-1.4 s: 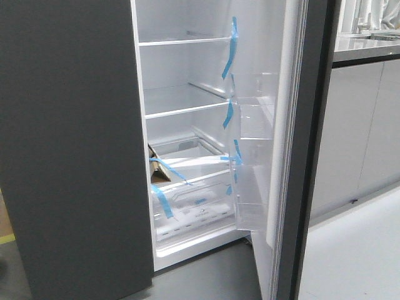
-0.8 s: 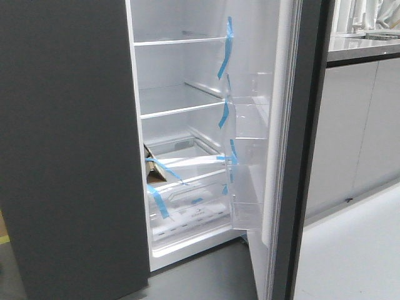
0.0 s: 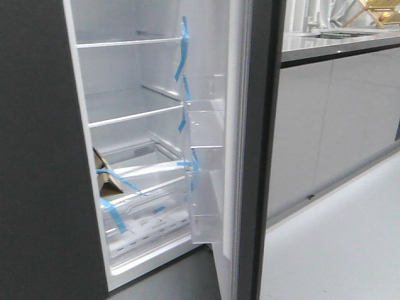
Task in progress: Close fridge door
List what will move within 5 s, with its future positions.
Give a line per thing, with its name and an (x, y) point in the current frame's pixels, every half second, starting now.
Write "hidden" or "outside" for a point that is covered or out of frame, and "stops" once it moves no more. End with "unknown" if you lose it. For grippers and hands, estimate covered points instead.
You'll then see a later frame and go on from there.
dark gray fridge door: (236, 147) (224, 148) (212, 148) (228, 148) (283, 148) (304, 150) (305, 150) (307, 150) (307, 150) (306, 150) (292, 152)

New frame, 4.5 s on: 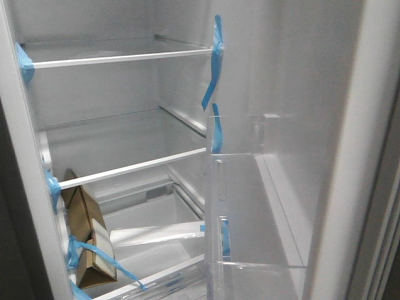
dark gray fridge door: (306, 150) (292, 152) (206, 149) (166, 145) (159, 144) stops

